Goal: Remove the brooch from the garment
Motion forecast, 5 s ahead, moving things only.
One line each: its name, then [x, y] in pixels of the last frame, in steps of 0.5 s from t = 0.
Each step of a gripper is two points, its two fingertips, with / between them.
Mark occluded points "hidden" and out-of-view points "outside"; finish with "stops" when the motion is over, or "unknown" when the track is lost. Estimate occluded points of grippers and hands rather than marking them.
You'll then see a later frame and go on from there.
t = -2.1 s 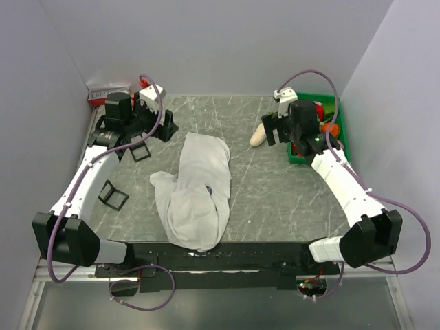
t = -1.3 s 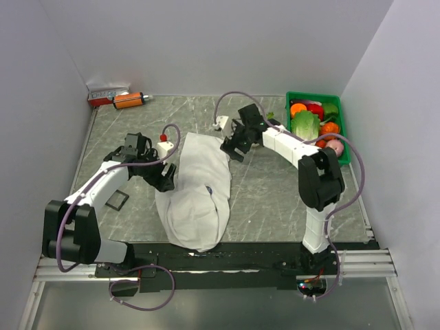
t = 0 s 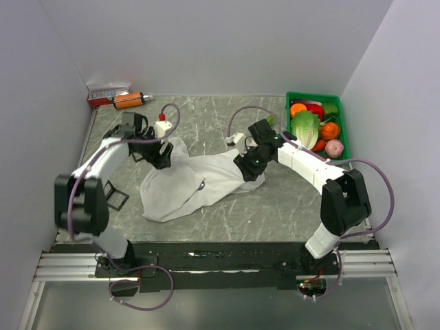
white T-shirt: [195, 181] [195, 181] [195, 181] [195, 181] [194, 180] [192, 176] [185, 163] [181, 161] [180, 163] [196, 173] [197, 175]
round dark patterned brooch: [201, 185] [201, 185] [201, 185] [199, 184] [198, 184] [196, 179] [188, 161] [176, 156] [174, 161] hidden hidden
round blue brooch: hidden hidden hidden [186, 198] [184, 194] [180, 186] [169, 164] [159, 158] [159, 165] hidden hidden
robot's left gripper: [160, 154]/[171, 165] [165, 177]/[175, 188] [181, 163]/[190, 172] [186, 165]/[186, 165] [167, 147]/[167, 147] [149, 149]/[149, 149] [138, 107]/[138, 107] [143, 115]/[143, 115] [142, 120]/[142, 120] [147, 161]/[147, 161] [150, 187]/[150, 187]
robot's right gripper: [245, 180]/[250, 173] [248, 159]/[256, 150] [252, 158]/[260, 149] [258, 164]/[267, 155] [256, 164]/[269, 149] [248, 164]/[256, 155] [254, 129]/[254, 129] [235, 150]/[244, 140] [236, 170]/[242, 165] [263, 190]/[268, 184] [251, 159]/[257, 150]

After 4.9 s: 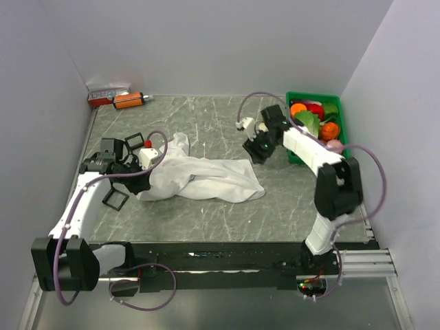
white T-shirt: [197, 175] [196, 174] [195, 172] [199, 140] [202, 101] [195, 110] [191, 139] [194, 195] [208, 204] [208, 193] [208, 195]
round dark patterned brooch: hidden hidden hidden [195, 130] [191, 93] [183, 109] [181, 135] [192, 169] [207, 172] [204, 163] [204, 163]
round blue brooch: hidden hidden hidden [179, 132] [172, 92] [158, 103] [150, 129] [171, 165] [188, 174] [186, 165] [186, 165]
robot's left gripper: [150, 187]/[150, 187] [150, 175]/[150, 175] [150, 173]/[150, 173] [145, 124]/[145, 124] [125, 48]/[125, 48] [98, 35]/[98, 35] [72, 31]/[72, 31] [148, 98]/[148, 98] [171, 134]/[171, 134] [167, 116]/[168, 116] [155, 114]/[167, 119]
robot's right gripper: [254, 163]/[260, 154] [246, 160]/[250, 151] [245, 162]/[246, 158] [259, 123]/[259, 123] [289, 42]/[289, 42] [312, 59]/[312, 59] [337, 94]/[337, 94] [291, 131]/[291, 131] [273, 143]/[273, 143] [274, 132]/[274, 132] [263, 133]/[273, 125]

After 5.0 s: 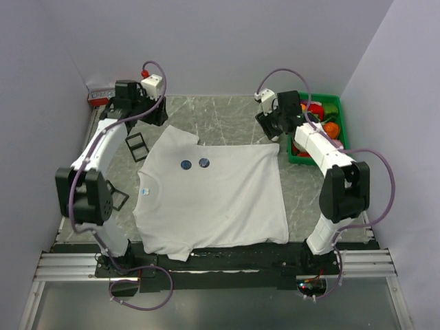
robot's left gripper: [156, 113]/[168, 118] [152, 156]/[161, 160] [159, 163]/[167, 164] [150, 161]/[158, 159] [147, 162]/[156, 160] [147, 162]/[155, 160] [148, 162]/[156, 159] [149, 158]/[157, 156] [149, 156]/[157, 153] [149, 156]/[157, 154] [150, 163]/[158, 161]
robot's right gripper: [264, 133]/[274, 126] [234, 164]/[240, 153] [206, 155]/[212, 144] [196, 165]/[204, 152] [200, 166]/[209, 154] [207, 161]/[216, 149] [213, 158]/[219, 151] [210, 158]/[218, 149] [207, 160]/[213, 153] [208, 160]/[214, 154] [211, 157]/[215, 153]

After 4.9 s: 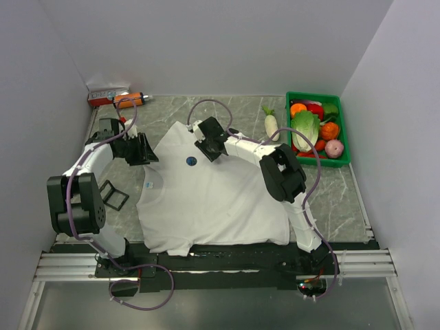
round dark patterned brooch: hidden hidden [225, 149] [225, 149] [225, 149] [224, 149] [234, 161] [238, 178] [238, 182] stops
robot's right gripper: [211, 157]/[215, 153] [220, 151]/[225, 147] [216, 150]/[226, 143] [219, 148]/[229, 140] [219, 151]/[228, 144] [217, 149]/[225, 143] [220, 150]/[226, 145] [224, 152]/[229, 147] [239, 182]/[245, 171] [234, 183]/[239, 172] [236, 187]/[242, 175]

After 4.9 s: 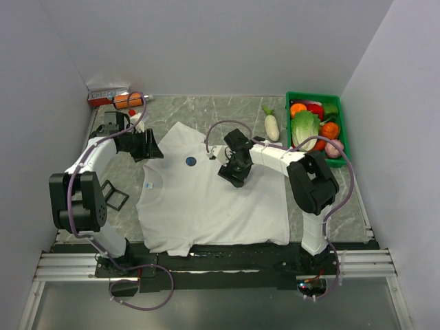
round dark patterned brooch: [238, 182] hidden hidden [239, 178] [239, 178] [239, 179] [238, 174] [233, 166] [230, 161] [231, 162] [232, 165]
robot's left gripper: [155, 157]/[163, 156] [156, 156]/[164, 155] [162, 155]/[170, 156] [176, 153]/[183, 158] [173, 154]/[181, 158] [173, 155]/[180, 159] [178, 152]/[185, 157] [202, 136]/[206, 147] [209, 144]/[212, 155] [219, 150]/[219, 160] [229, 151]/[228, 161]
robot's right gripper: [236, 186]/[242, 174] [238, 186]/[241, 178] [238, 177]/[239, 174] [237, 178]/[243, 171] [236, 183]/[244, 175] [235, 181]/[241, 175] [232, 173]/[237, 169] [229, 159]/[228, 158] [229, 162]/[228, 161] stops

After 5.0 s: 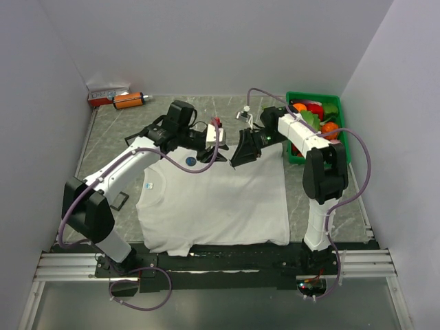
round dark patterned brooch: [232, 165] [232, 165] [230, 164] [210, 165] hidden hidden hidden hidden hidden hidden [140, 155]
robot's left gripper: [228, 150]/[227, 160] [232, 162]/[231, 166] [230, 166]/[230, 166] [216, 165]/[216, 165] [190, 166]/[190, 166] [161, 157]/[161, 157] [144, 150]/[144, 150] [141, 144]/[141, 144] [142, 147]/[142, 147] [141, 149]/[142, 150] [142, 151]/[144, 154]
robot's right gripper: [231, 165]/[229, 164] [230, 166]/[229, 165] [231, 166]/[229, 164] [245, 148]/[245, 144] [246, 155]/[251, 152] [244, 154]/[255, 147] [245, 158]/[257, 151] [245, 159]/[257, 152] [244, 161]/[256, 154] stops

